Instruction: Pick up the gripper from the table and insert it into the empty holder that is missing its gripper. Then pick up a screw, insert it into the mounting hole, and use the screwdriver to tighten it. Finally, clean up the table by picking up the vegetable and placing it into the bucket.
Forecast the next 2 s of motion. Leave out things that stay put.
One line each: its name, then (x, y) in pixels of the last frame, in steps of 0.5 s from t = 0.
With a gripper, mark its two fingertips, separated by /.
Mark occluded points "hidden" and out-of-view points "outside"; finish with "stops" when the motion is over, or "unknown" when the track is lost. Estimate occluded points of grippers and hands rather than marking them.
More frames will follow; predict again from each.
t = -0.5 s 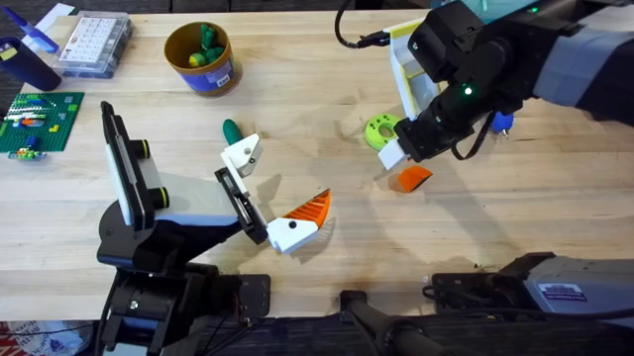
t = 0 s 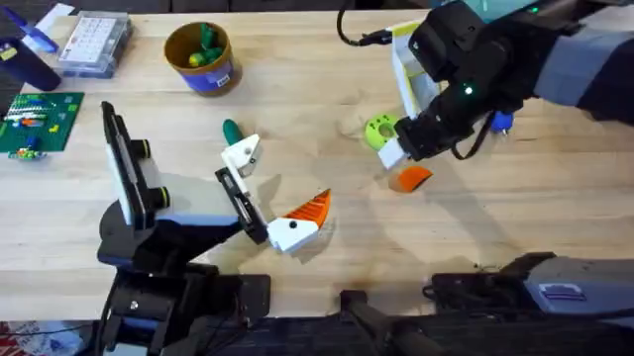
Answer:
right gripper: (387, 179)/(383, 174) (388, 175)/(384, 170) (395, 191)/(390, 185) stops

